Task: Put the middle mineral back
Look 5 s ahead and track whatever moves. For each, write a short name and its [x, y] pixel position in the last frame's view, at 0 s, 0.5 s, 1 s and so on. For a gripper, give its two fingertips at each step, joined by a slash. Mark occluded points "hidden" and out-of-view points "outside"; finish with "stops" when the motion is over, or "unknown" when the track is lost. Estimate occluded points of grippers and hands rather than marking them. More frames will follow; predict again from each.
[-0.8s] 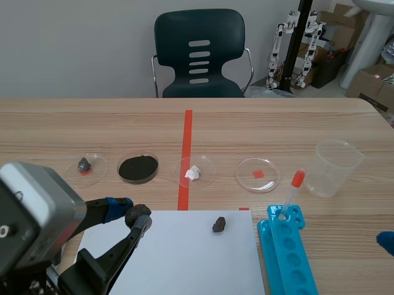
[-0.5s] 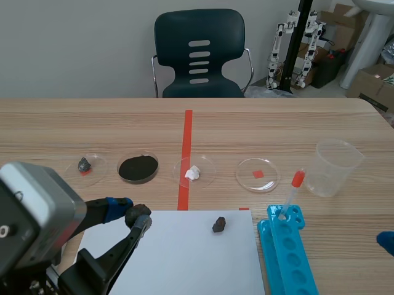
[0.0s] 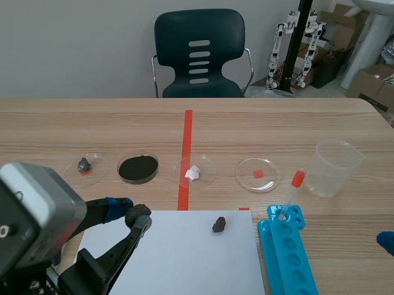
dark brown mineral: [138, 216] [138, 215] [160, 222] [177, 223] stops
robot's left gripper: [119, 223]/[128, 231] [119, 218]/[127, 225] [148, 233]/[155, 237] [169, 224]/[175, 228] [169, 226]/[175, 229] [155, 217]/[189, 237] [156, 218]/[191, 238] stops

